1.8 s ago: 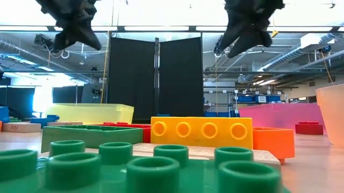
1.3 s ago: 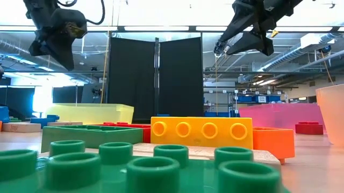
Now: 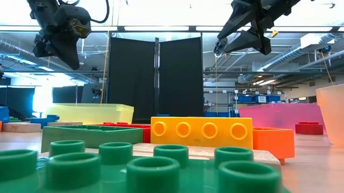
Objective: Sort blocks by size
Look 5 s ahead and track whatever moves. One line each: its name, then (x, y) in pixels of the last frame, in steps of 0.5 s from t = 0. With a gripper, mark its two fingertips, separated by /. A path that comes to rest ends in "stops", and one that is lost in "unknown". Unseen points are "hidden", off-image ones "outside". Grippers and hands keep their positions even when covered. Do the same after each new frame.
small blue brick: (43, 123) (43, 123) (43, 123) (43, 123) (42, 121) (42, 120) (44, 118) (77, 107) (130, 90) (165, 75) (173, 65)
robot's left gripper: (76, 69)/(77, 69) (75, 71)/(79, 67) (60, 78)/(66, 75) (42, 104)/(57, 103) (38, 117)/(49, 121) (38, 125)/(48, 129) (37, 126)/(42, 128) (76, 102)/(81, 101) (138, 72)/(143, 69) (169, 82)/(172, 79) (176, 68)/(179, 63)
robot's right gripper: (219, 40)/(225, 52) (219, 39)/(225, 52) (218, 41)/(223, 52) (214, 35)/(219, 47) (212, 37)/(218, 49) (211, 36)/(217, 48) (211, 35)/(217, 47) (211, 35)/(217, 47) (210, 29)/(217, 44) (214, 41)/(219, 52) (217, 50)/(222, 58)

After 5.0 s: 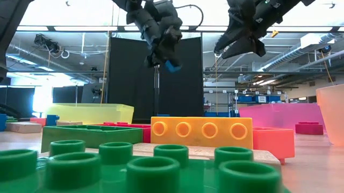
small blue brick: (173, 65) (196, 33) (201, 20) (202, 15) hidden hidden hidden (246, 58) (257, 81) hidden hidden
robot's left gripper: (176, 68)/(179, 63) (201, 35)/(203, 26) (204, 25)/(205, 16) (206, 17)/(207, 9) (209, 21)/(211, 12) (210, 25)/(212, 14) (204, 29)/(205, 18) (184, 48)/(187, 41) (156, 40)/(159, 34) (130, 37)/(133, 30) (120, 36)/(124, 28)
robot's right gripper: (217, 50)/(222, 58) (206, 35)/(211, 44) (204, 30)/(209, 33) (199, 23)/(206, 27) (199, 20)/(203, 23) (200, 21)/(203, 23) (213, 21)/(218, 23) (226, 47)/(232, 49) (254, 89)/(263, 90) (262, 117)/(273, 116) (257, 104)/(274, 106)

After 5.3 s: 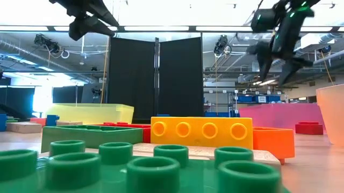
flat wooden block: hidden hidden hidden hidden hidden (155, 112) (134, 68) (112, 93) hidden hidden hidden
robot's left gripper: (114, 35)/(118, 27) (132, 55)/(133, 49) (167, 89)/(167, 87) (173, 119)/(167, 122) (167, 135)/(161, 139) (148, 112)/(146, 111) (127, 70)/(128, 69) (105, 96)/(106, 96) (98, 110)/(101, 112) (104, 93)/(109, 93) (91, 76)/(97, 73)
robot's right gripper: (262, 82)/(279, 86) (262, 58)/(277, 67) (264, 54)/(278, 63) (265, 53)/(278, 62) (265, 53)/(278, 62) (265, 53)/(278, 62) (264, 53)/(278, 62) (262, 54)/(275, 63) (258, 59)/(272, 67) (252, 56)/(267, 66) (209, 3)/(216, 22)

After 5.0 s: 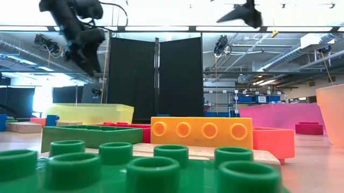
long red brick: (134, 133) (134, 133) (134, 133) (134, 133) (137, 133) (140, 133) (141, 115) (143, 97) hidden hidden hidden
long yellow brick: (202, 132) (202, 132) (202, 132) (203, 132) (209, 133) (216, 133) stops
robot's left gripper: (91, 76)/(97, 73) (80, 81)/(84, 74) (73, 80)/(71, 73) (70, 79)/(66, 71) (70, 79)/(67, 72) (72, 79)/(69, 71) (72, 79)/(69, 71) (72, 79)/(69, 71) (75, 77)/(71, 70) (88, 65)/(84, 54) (101, 53)/(97, 38)
robot's right gripper: (209, 3)/(216, 22) (189, 8)/(197, 25) (132, 23)/(153, 45) (134, 121)/(166, 128) (157, 121)/(184, 125) (124, 92)/(160, 108) (146, 134)/(173, 134) (153, 139)/(169, 139) (183, 11)/(196, 19) outside outside

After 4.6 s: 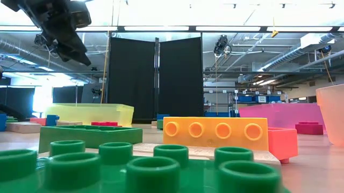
robot's left gripper: (89, 64)/(85, 52) (105, 48)/(101, 33) (105, 48)/(97, 38) (107, 46)/(100, 35) (113, 39)/(108, 28) (109, 34)/(102, 23) (92, 32)/(83, 21) (83, 36)/(72, 25) (82, 38)/(73, 28) stops
robot's right gripper: outside outside outside outside outside (289, 40)/(309, 52) (172, 27)/(181, 40) (159, 63)/(168, 69) (159, 89)/(171, 97) (170, 105)/(182, 106) (198, 113)/(210, 112)

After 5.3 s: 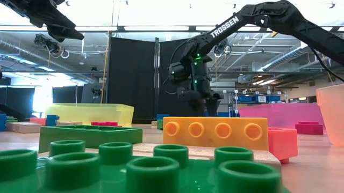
green brick: hidden hidden hidden (222, 53) (341, 26) hidden hidden hidden hidden hidden hidden
robot's left gripper: (83, 39)/(74, 29) (83, 39)/(74, 29) (84, 33)/(74, 22) (87, 29)/(77, 17) (88, 30)/(79, 19) (87, 32)/(79, 21) (88, 32)/(81, 22) (96, 42)/(91, 33) (110, 27)/(110, 16) (138, 46)/(142, 37) (157, 70)/(161, 70)
robot's right gripper: (202, 123)/(212, 122) (194, 125)/(204, 125) (202, 125)/(208, 124) (218, 57)/(226, 60) outside outside outside outside (299, 23)/(304, 31) (272, 48)/(277, 54) (268, 55)/(274, 61)

